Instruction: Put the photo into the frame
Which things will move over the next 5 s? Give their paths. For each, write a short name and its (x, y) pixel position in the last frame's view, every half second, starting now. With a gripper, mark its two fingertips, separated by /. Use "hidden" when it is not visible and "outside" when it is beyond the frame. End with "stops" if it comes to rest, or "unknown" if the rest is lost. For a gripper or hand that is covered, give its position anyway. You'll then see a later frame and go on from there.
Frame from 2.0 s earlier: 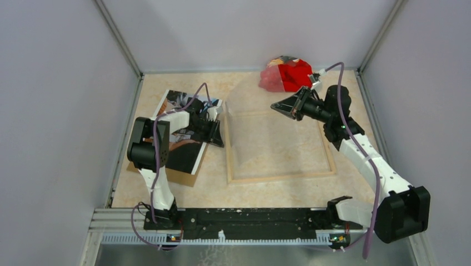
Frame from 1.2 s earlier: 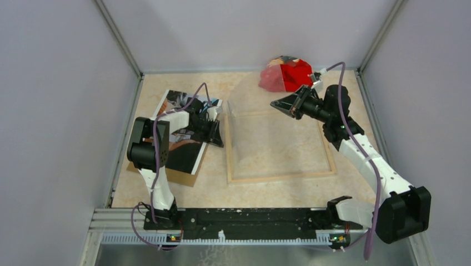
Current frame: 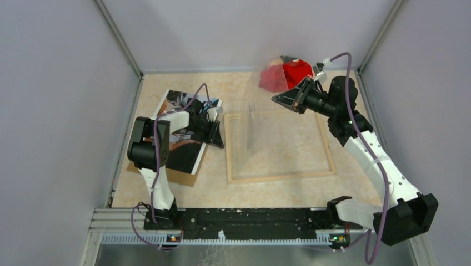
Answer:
clear plastic sheet: (269, 111) (266, 112) (262, 115) (263, 118) (263, 120) (265, 122) (268, 125) (269, 127) (271, 129) stops
robot's right gripper: (273, 97)/(273, 97) (271, 97)/(271, 97) (269, 102)/(269, 102) (270, 105)/(270, 105) (270, 107)/(270, 107) (280, 107)/(280, 107) (286, 112)/(286, 112) (291, 112)/(291, 113) (292, 113)/(293, 113) (294, 112)/(294, 112) (296, 111)/(297, 111)

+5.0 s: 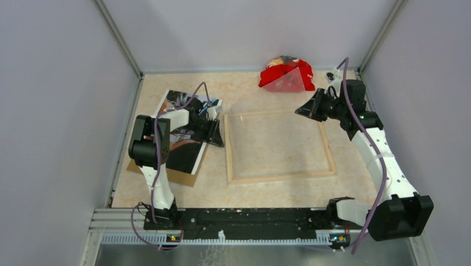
clear plastic sheet: (273, 131) (275, 134) (276, 137) (277, 141) (277, 143) (276, 139) (275, 135) (272, 127) (269, 118) (265, 116) (264, 115)
robot's right gripper: (296, 111)/(297, 111) (300, 112)/(300, 112) (298, 118)/(298, 118) (295, 122)/(295, 122) (296, 129)/(296, 129) (296, 130)/(297, 130) (286, 115)/(286, 115) (283, 107)/(283, 107) (279, 103)/(279, 103) (273, 103)/(273, 103) (272, 103)/(272, 103)

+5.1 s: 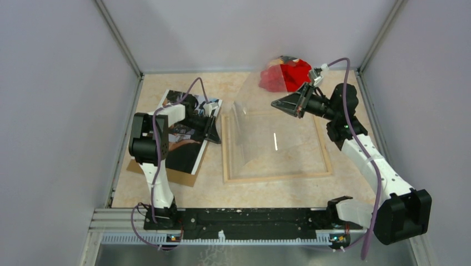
clear plastic sheet: (264, 115) (263, 115) (261, 117) (260, 118) (258, 119) (258, 120) (259, 123) (264, 125) (268, 128) (269, 132) (271, 136)
robot's right gripper: (272, 103)/(272, 103) (271, 102)/(271, 102) (269, 104)/(269, 104) (267, 106)/(267, 106) (266, 106)/(266, 106) (266, 107)/(266, 107) (268, 110)/(268, 110) (278, 111)/(278, 111) (285, 112)/(285, 112) (291, 117)/(291, 117) (295, 122)/(295, 122)

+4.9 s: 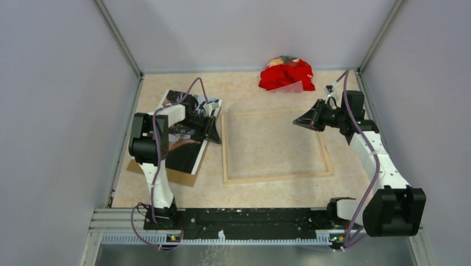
clear plastic sheet: (270, 135) (272, 139) (274, 141) (274, 142) (273, 140) (272, 138) (272, 141) (272, 144) stops
robot's right gripper: (294, 121)/(294, 122) (299, 123)/(299, 123) (302, 125)/(302, 125) (302, 126)/(302, 127) (294, 124)/(295, 124) (293, 120)/(293, 120) (294, 127)/(295, 127) (297, 131)/(298, 131) (297, 134)/(303, 136) (298, 137)/(308, 139) (302, 138)/(314, 141)

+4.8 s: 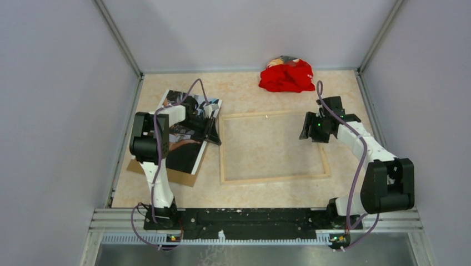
robot's right gripper: (301, 138)/(312, 140) (303, 139)/(315, 142) (305, 140)/(318, 143) (306, 140)/(320, 142) (306, 139)/(321, 142) (307, 139)/(321, 142) (306, 140)/(320, 143) (305, 138)/(318, 141) (304, 136)/(317, 139) (290, 142)/(302, 145) (290, 124)/(303, 128)

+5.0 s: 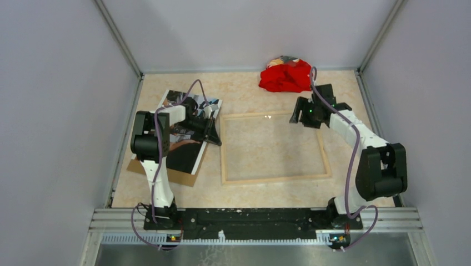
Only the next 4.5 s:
robot's right gripper: (291, 122)/(304, 125) (298, 131)/(311, 133) (302, 130)/(314, 133) (301, 131)/(314, 134) (301, 118)/(314, 121) (302, 121)/(315, 123) (302, 120)/(314, 123) (302, 119)/(314, 122) (302, 114)/(311, 116) (296, 116)/(305, 118)

